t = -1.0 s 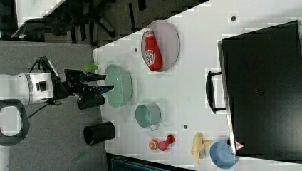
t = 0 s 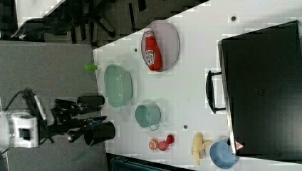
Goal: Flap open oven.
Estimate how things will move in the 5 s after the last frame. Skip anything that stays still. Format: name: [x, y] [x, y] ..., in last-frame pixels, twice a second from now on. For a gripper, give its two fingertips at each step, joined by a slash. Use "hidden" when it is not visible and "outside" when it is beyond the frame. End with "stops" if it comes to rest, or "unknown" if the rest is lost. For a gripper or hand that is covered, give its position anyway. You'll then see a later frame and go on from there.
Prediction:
oven door with black handle: [225, 91] [225, 91] [225, 91] [225, 91] [225, 91] [225, 91] [222, 91] [217, 90] [213, 90] stops
black robot gripper: [101, 108]/[107, 117] [132, 109]/[137, 116] [164, 109]/[167, 113] [189, 104]/[193, 107] [206, 99]/[212, 99] [213, 96]/[219, 95] [212, 94]/[217, 94] [205, 93]/[209, 92] [199, 91]/[202, 91] [198, 92]/[201, 91] [189, 91]/[191, 91]

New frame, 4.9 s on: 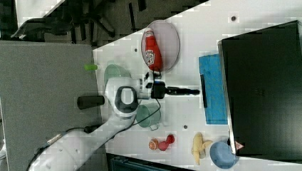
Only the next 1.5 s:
black robot gripper: [197, 92]/[200, 92] [162, 86]/[164, 88] [132, 86]/[135, 90] [125, 102]/[126, 107]

